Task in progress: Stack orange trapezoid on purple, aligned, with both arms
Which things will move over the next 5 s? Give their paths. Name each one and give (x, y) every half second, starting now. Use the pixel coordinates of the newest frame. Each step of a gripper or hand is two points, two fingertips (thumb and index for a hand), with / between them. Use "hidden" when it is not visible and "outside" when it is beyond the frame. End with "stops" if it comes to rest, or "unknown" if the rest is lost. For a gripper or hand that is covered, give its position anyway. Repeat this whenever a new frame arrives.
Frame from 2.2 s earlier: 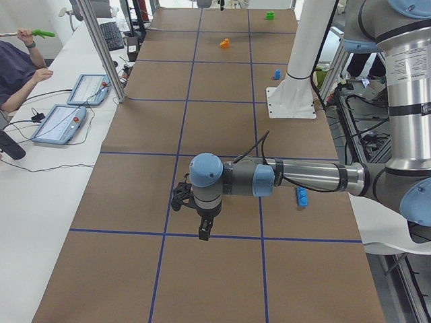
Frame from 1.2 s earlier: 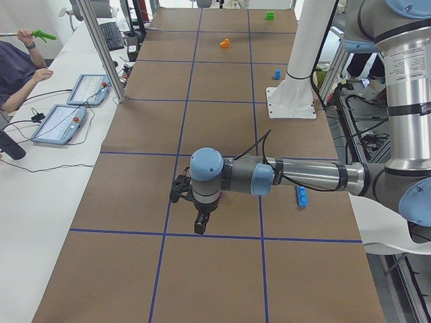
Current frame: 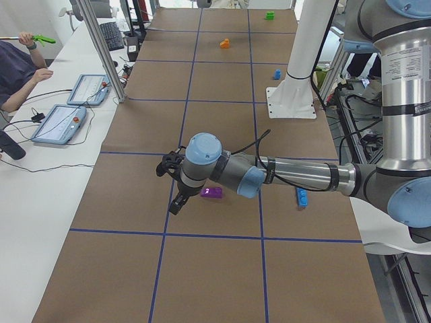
purple trapezoid block: (211, 192) (211, 192) (211, 192) (211, 192) (211, 192) (209, 179) (206, 164) (209, 120) (207, 108) (205, 100) (204, 98)
robot's left gripper: (176, 210)/(190, 191) (193, 210)/(200, 189) (205, 201)/(208, 182) (212, 196)/(214, 180) (215, 197)/(217, 186) (216, 195)/(217, 189) (211, 170)/(212, 164) (213, 122)/(213, 117) (212, 99)/(213, 95) (208, 101)/(209, 97) (207, 100)/(208, 96)
robot's right gripper: (209, 4)/outside (209, 15)/(205, 11) (209, 19)/(205, 14) stops

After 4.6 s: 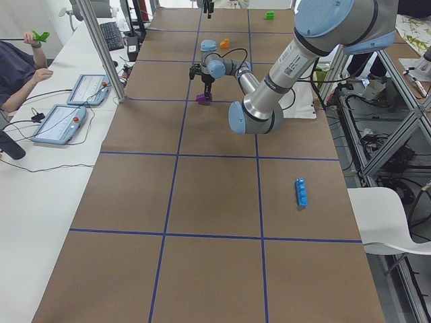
orange trapezoid block: (225, 44) (225, 44) (225, 44) (225, 44) (225, 44) (225, 44) (225, 44) (225, 44) (225, 44) (223, 46) (216, 53)
robot's left gripper: (208, 100)/(209, 97) (207, 100)/(208, 96) (207, 101)/(208, 97) (207, 101)/(208, 98) (206, 101)/(208, 92) (201, 106)/(205, 96) (194, 131)/(204, 120) (184, 147)/(196, 135) (183, 148)/(196, 136) (184, 149)/(196, 137) (184, 168)/(195, 153)
robot's right gripper: (209, 20)/(205, 15) (209, 20)/(205, 15) (209, 20)/(205, 15) (209, 20)/(205, 15) (209, 20)/(205, 15) (210, 23)/(207, 18) (217, 33)/(216, 28) (222, 42)/(222, 36) (224, 47)/(224, 42) (225, 47)/(225, 45) (218, 50)/(218, 48)

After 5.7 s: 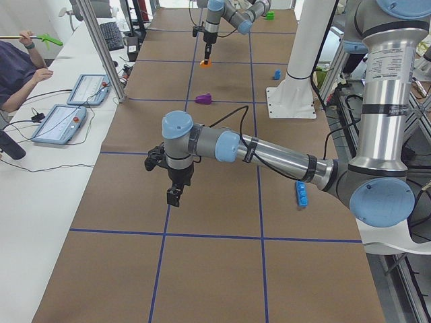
orange trapezoid block: (205, 63) (206, 71) (206, 80) (206, 85) (206, 88) (206, 90) stops
hand on the left: (20, 37)/(24, 38) (21, 37)/(25, 38) (23, 38)/(27, 38) (22, 37)/(26, 38) (20, 36)/(24, 37) (21, 37)/(26, 37) (26, 39)/(30, 39) (33, 41)/(37, 41) (34, 42)/(38, 42) (33, 42)/(37, 42) (23, 38)/(27, 39)
robot's left gripper: (176, 205)/(187, 186) (180, 208)/(190, 188) (181, 209)/(191, 189) stops
robot's right gripper: (205, 64)/(205, 62) (207, 76)/(207, 73) (206, 83)/(207, 80) (205, 88)/(205, 84) (205, 90)/(206, 86) (206, 91)/(206, 88) (205, 95)/(205, 91) (205, 96)/(206, 93) (206, 97)/(206, 93) (207, 99)/(208, 95) (208, 101)/(209, 91)

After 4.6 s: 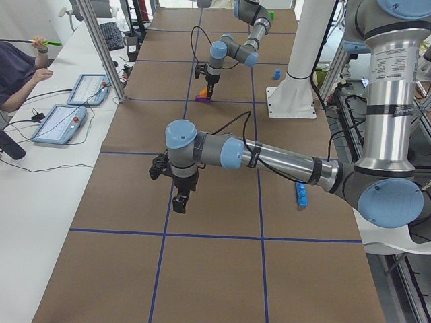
green-handled reacher tool: (38, 43) (35, 39) (35, 39) (35, 40) (30, 39) (27, 38) (32, 39) (36, 40) (35, 40) (33, 39) (31, 39)
hand on the left: (32, 42)/(36, 42) (19, 37)/(23, 38) stops
robot's left gripper: (183, 211)/(192, 191) (183, 211)/(193, 191) (184, 212)/(193, 192) (187, 223)/(196, 202) (188, 229)/(195, 206) (190, 225)/(197, 201) (192, 227)/(200, 202) (194, 228)/(201, 203) (197, 229)/(204, 205) stops
robot's right gripper: (207, 99)/(208, 94) (208, 100)/(209, 90) (208, 82)/(209, 74) (200, 51)/(200, 44) (198, 25)/(195, 19) (204, 8)/(203, 2) (215, 6)/(216, 0) stops

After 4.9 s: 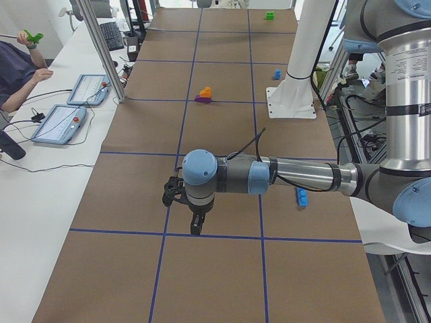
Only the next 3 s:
green-handled reacher tool: (31, 38) (33, 43) (35, 48) (37, 52) (37, 58) (37, 63) (38, 69)
hand on the left: (17, 38)/(21, 38) (18, 41)/(22, 43) (18, 45)/(22, 47) (19, 48)/(23, 52) (22, 54)/(24, 57) (26, 59)/(24, 63) (29, 65)/(25, 69)

